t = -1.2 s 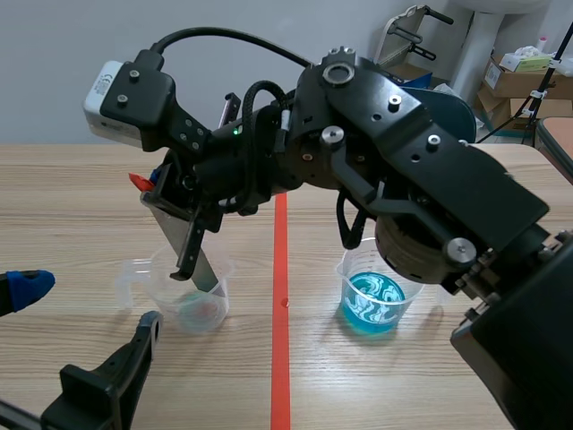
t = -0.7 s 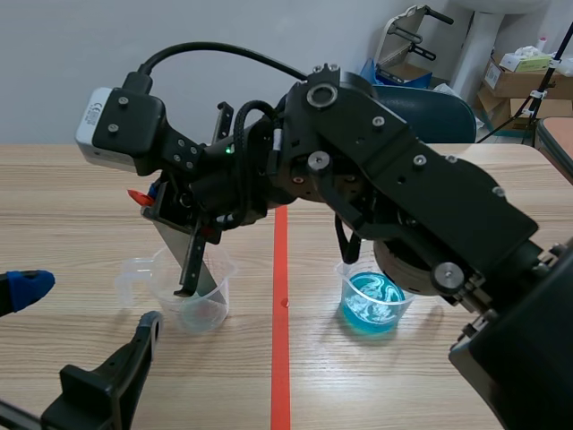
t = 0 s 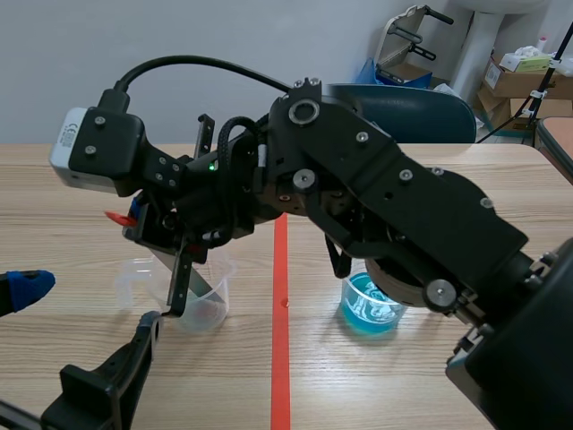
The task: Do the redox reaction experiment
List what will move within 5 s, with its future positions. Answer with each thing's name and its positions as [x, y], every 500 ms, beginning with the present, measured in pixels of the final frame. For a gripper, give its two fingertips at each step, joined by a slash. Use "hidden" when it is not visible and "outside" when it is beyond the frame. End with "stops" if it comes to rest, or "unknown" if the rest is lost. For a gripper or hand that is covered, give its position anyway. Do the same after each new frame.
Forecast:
metal strip with red tape: [168, 258] [152, 281] [151, 281] [150, 284] stops
robot's left gripper: [46, 286]/[142, 316] [47, 289]/[143, 318] [47, 288]/[143, 318] [33, 292]/[131, 319] [26, 332]/[117, 359] stops
robot's right gripper: [130, 227]/[133, 218] [115, 278]/[141, 183] [113, 279]/[141, 185] [107, 278]/[137, 184] stops

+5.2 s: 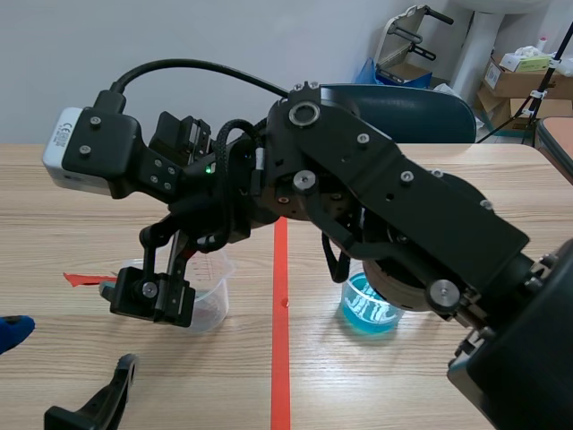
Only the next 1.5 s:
robot's left gripper: [26, 331]/[117, 359] [26, 332]/[117, 359] [25, 324]/[117, 351] [42, 228]/[140, 244]
robot's right gripper: [106, 279]/[136, 185] [89, 252]/[139, 168] [176, 186]/[231, 117] [282, 152]/[350, 86]

